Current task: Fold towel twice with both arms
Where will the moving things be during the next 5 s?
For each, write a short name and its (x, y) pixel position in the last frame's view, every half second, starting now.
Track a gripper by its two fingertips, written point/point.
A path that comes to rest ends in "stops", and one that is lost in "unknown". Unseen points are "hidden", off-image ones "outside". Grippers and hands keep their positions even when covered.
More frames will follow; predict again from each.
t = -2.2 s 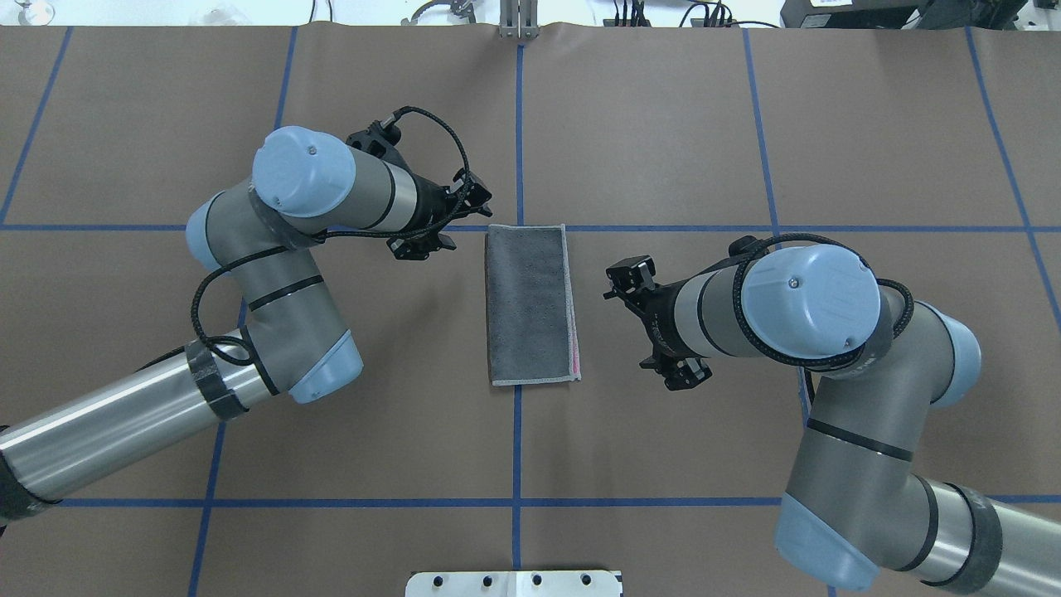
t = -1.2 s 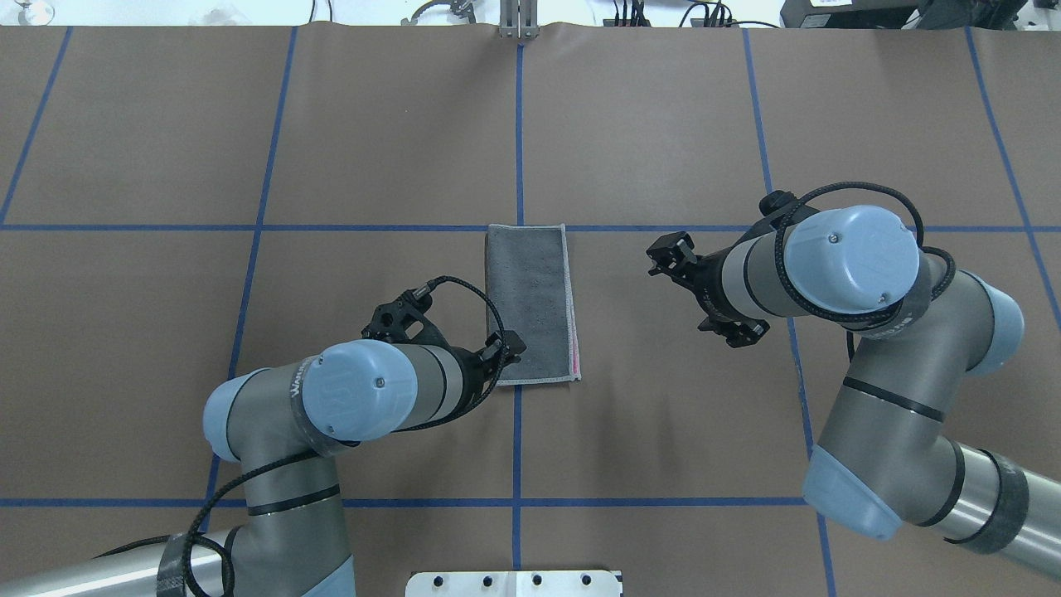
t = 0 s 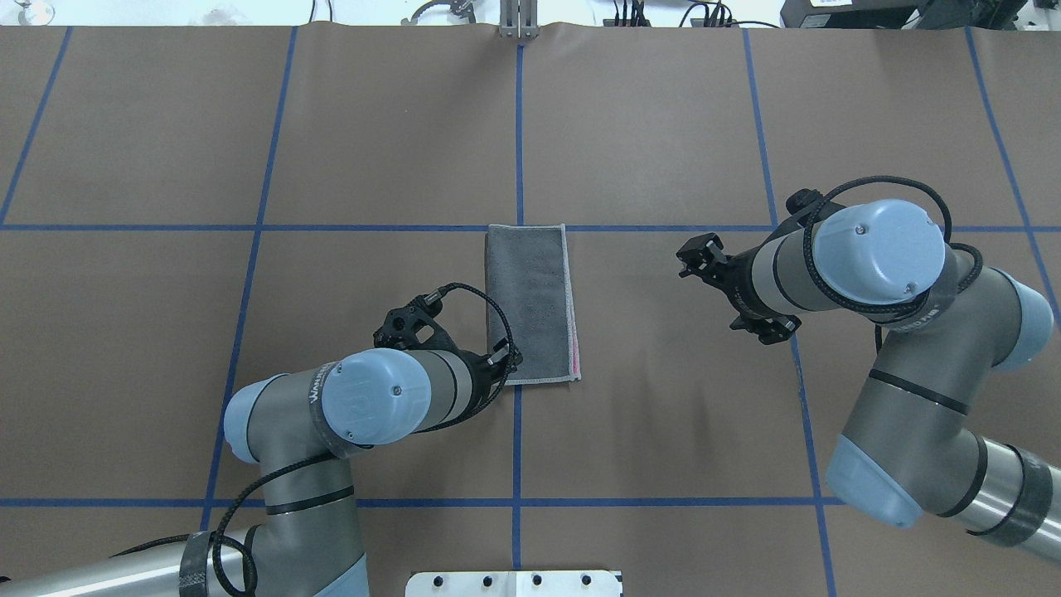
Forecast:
robot's left gripper: (485, 388)/(513, 366) (488, 378)/(513, 357) (495, 376)/(519, 356) (493, 379)/(517, 359) (493, 384)/(517, 364) (493, 387)/(517, 367) (495, 387)/(517, 369) (497, 385)/(513, 372) (506, 378)/(506, 378) (504, 379)/(504, 379) (481, 393)/(481, 392)

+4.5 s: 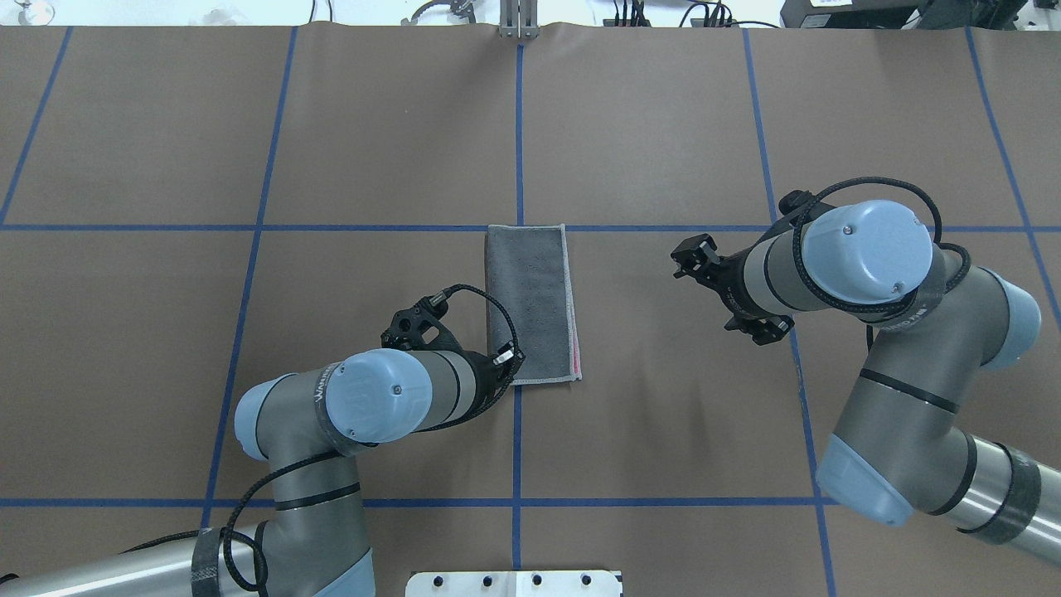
gray and pink towel: (530, 305) (521, 318) (516, 321) (518, 309) (521, 287) (520, 277) (518, 276) (517, 275) (517, 275) (517, 275) (509, 278)
robot's left gripper: (505, 378)/(506, 378) (481, 392)/(481, 392) (492, 384)/(492, 384) (506, 304)/(507, 304) (510, 245)/(510, 245) (511, 227)/(512, 227) (493, 228)/(509, 211) (471, 224)/(513, 181) (482, 231)/(524, 188) (492, 265)/(534, 226) (478, 275)/(520, 236)
robot's right gripper: (681, 274)/(728, 321) (682, 271)/(729, 319) (683, 270)/(730, 318) (686, 268)/(732, 316) (686, 269)/(733, 316) (686, 269)/(733, 316) (686, 269)/(732, 316) (678, 268)/(724, 315) (652, 252)/(697, 300) (675, 241)/(720, 290) (676, 241)/(721, 289)

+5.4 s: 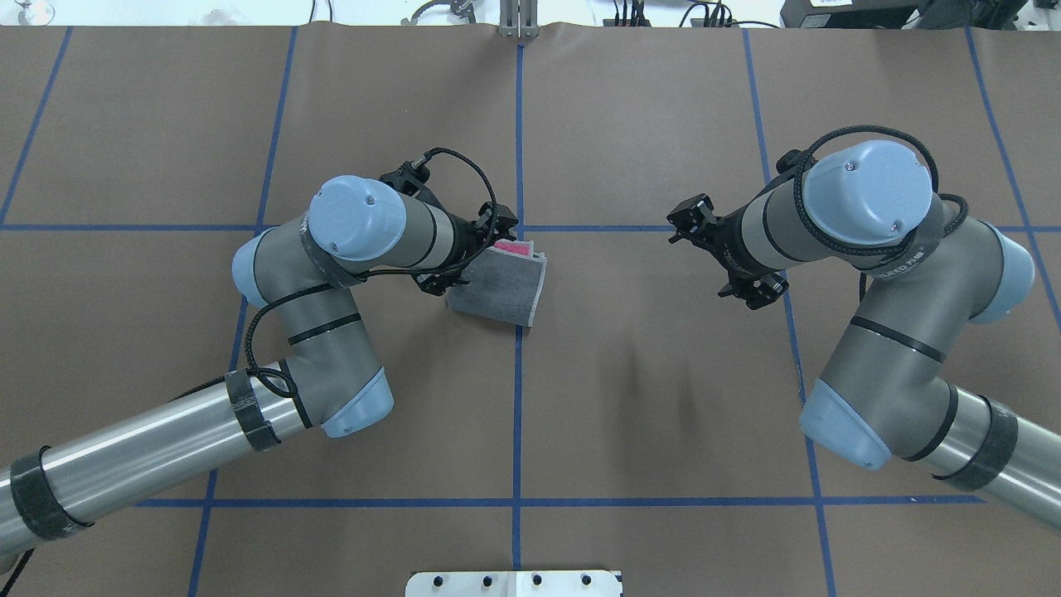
robot's left gripper: (467, 278)/(510, 238) (470, 273)/(513, 232) (469, 261)/(511, 220) (470, 247)/(512, 207) (471, 238)/(513, 200) (466, 224)/(507, 185) (442, 193)/(484, 152) (285, 187)/(332, 150) (76, 202)/(133, 193) outside outside
robot's right gripper: (676, 241)/(721, 289) (676, 240)/(722, 289) (677, 241)/(722, 289) (678, 241)/(723, 290) (679, 243)/(724, 291) (677, 244)/(722, 292) (687, 230)/(732, 278) (742, 196)/(793, 239) (845, 185)/(908, 208) (990, 209)/(1053, 211) (1059, 225)/outside

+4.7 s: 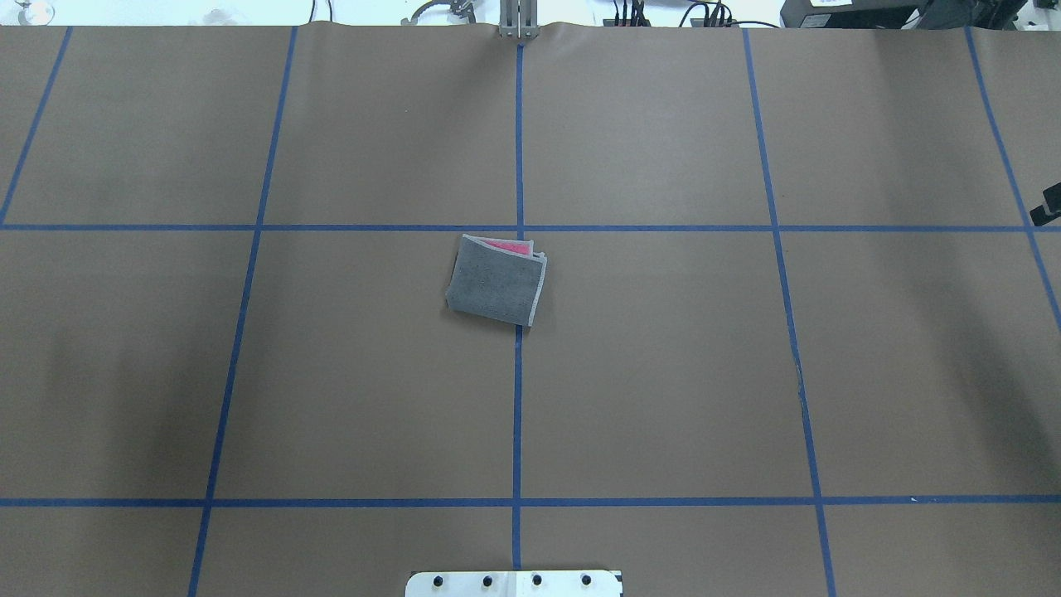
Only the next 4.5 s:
robot's right gripper: (1034, 220)/outside outside outside outside outside outside outside outside outside outside

